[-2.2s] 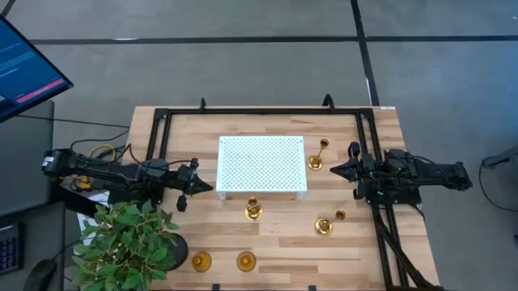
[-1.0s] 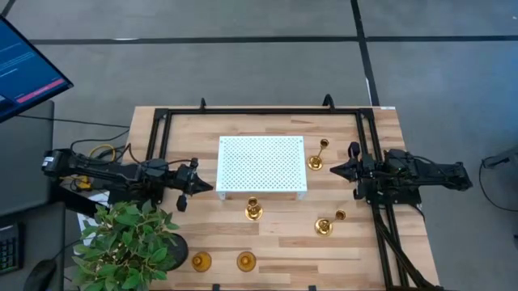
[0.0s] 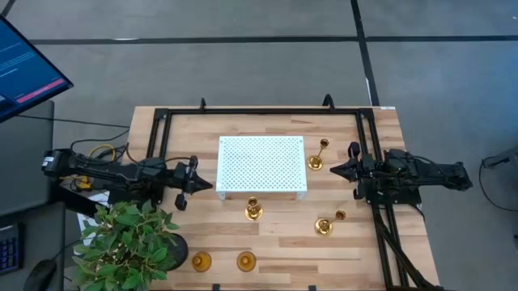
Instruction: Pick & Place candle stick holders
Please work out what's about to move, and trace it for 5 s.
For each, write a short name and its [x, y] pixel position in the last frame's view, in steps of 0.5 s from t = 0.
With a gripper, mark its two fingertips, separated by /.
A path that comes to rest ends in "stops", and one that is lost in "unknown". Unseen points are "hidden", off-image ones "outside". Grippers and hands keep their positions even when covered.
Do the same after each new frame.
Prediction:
left gripper: [213, 187]/[213, 185] [212, 185]/[212, 184] [211, 184]/[211, 183] [211, 184]/[211, 183] [212, 187]/[212, 186] [213, 195]/[214, 193] [223, 221]/[223, 219] [231, 229]/[234, 220] [240, 237]/[244, 221] [245, 246]/[251, 225] [238, 259]/[248, 237]
right gripper: [330, 169]/[330, 171] [330, 169]/[330, 171] [330, 166]/[330, 168] [328, 161]/[328, 162] [327, 157]/[327, 159] stops

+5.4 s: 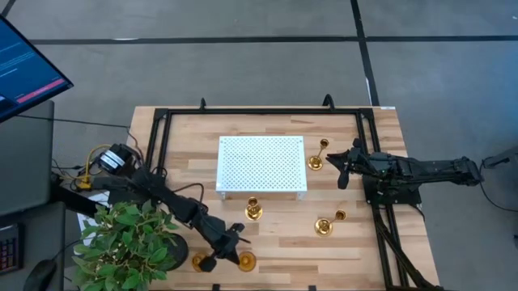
amber glass candle holder: [246, 261] [248, 261] [262, 247] [277, 233] stops
left gripper: [240, 264]/[251, 242] [243, 273]/[252, 250] [258, 256]/[263, 242] [273, 236]/[274, 233] [266, 240]/[267, 230] [258, 246]/[259, 229] stops
right gripper: [327, 155]/[326, 158] [327, 155]/[326, 158] [327, 155]/[326, 158] [327, 155]/[326, 158] [329, 156]/[329, 159] [332, 159]/[332, 161] [333, 168]/[333, 170] [335, 170]/[335, 172] [338, 186]/[339, 189] [341, 207]/[342, 211] [338, 217]/[339, 223]

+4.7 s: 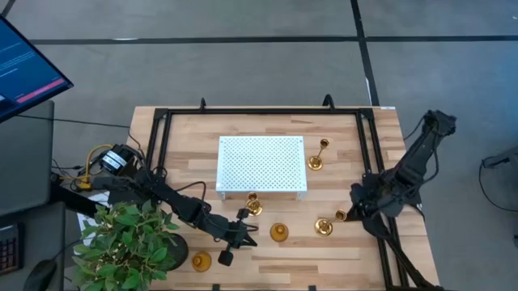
tall brass candlestick holder: [329, 223] [329, 223] [328, 222] [326, 220] [321, 211] [304, 171] [295, 142] [292, 135] stops
right gripper: [342, 217]/[344, 221] [334, 217]/[335, 224] [327, 217]/[328, 223] [322, 218]/[324, 222] [317, 210]/[318, 213] [301, 169]/[301, 172] [292, 140]/[292, 143] [290, 133]/[290, 136] [292, 129]/[291, 135] [304, 133]/[303, 143] [321, 147]/[319, 155]

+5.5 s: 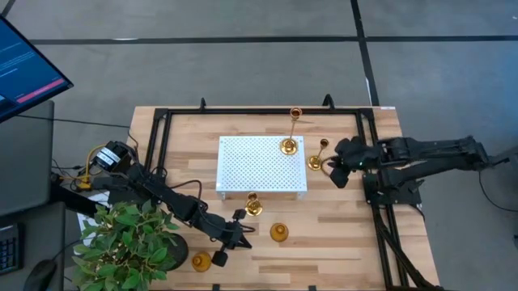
medium brass candlestick holder: [318, 156] [318, 156] [318, 156] [318, 156] [318, 156] [320, 155] [323, 152] [321, 150] [304, 159] [298, 160] [296, 158]
right gripper: [329, 158]/[327, 163] [327, 159]/[324, 164] [324, 154]/[320, 161] [322, 148]/[314, 155] [320, 147]/[315, 152] [320, 146]/[317, 150] [323, 144]/[321, 147] [320, 140]/[319, 143] [303, 150]/[302, 153] [295, 150]/[295, 153] [294, 149]/[293, 152]

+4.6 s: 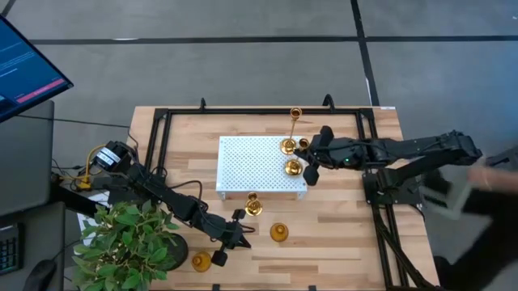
left gripper: [251, 247]/[254, 230] [251, 247]/[254, 230] [251, 247]/[254, 230] [251, 247]/[254, 230] [252, 236]/[252, 223] [248, 221]/[245, 212] [248, 215]/[244, 206] [250, 224]/[246, 219] [247, 213]/[244, 209] [248, 205]/[246, 200] [252, 205]/[251, 199]
right gripper: [295, 150]/[294, 153] [294, 149]/[293, 152] [292, 146]/[291, 152] [304, 143]/[302, 150] [310, 148]/[308, 155] [311, 151]/[309, 158] [312, 153]/[310, 158] [314, 155]/[313, 160] [316, 160]/[315, 165] stops

